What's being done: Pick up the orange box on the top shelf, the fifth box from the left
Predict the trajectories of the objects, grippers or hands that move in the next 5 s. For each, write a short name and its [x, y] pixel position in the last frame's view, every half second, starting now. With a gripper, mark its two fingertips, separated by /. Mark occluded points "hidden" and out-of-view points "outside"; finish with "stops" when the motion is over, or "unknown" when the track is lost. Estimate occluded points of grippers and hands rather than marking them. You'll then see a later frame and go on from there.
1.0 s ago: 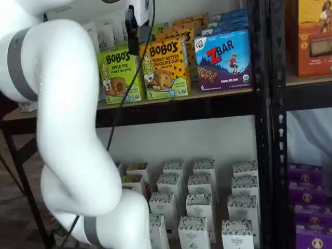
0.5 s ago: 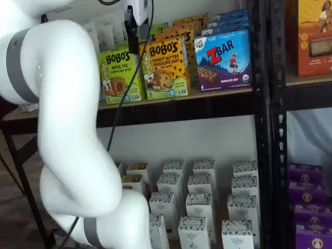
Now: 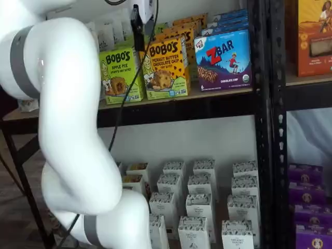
gripper: [141, 48]/[150, 34] [150, 45]/[158, 30] [156, 47]/[163, 32] [158, 53]/[165, 38] [157, 57]/[164, 44] [156, 61]/[163, 48] [156, 62]/[162, 50] [157, 60]/[161, 52] [157, 60]/[161, 52] [157, 60]/[160, 54] [157, 58]/[159, 54]

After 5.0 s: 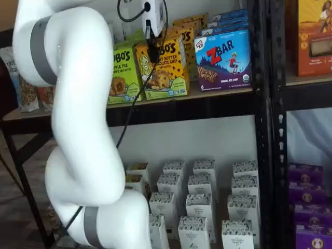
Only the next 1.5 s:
orange Bobo's peanut butter chocolate chip box: [162, 67] [157, 64] [147, 66] [142, 73]
gripper: [157, 58]/[159, 54] [151, 54]/[153, 51] [139, 55]/[142, 51] [134, 63]/[137, 59]

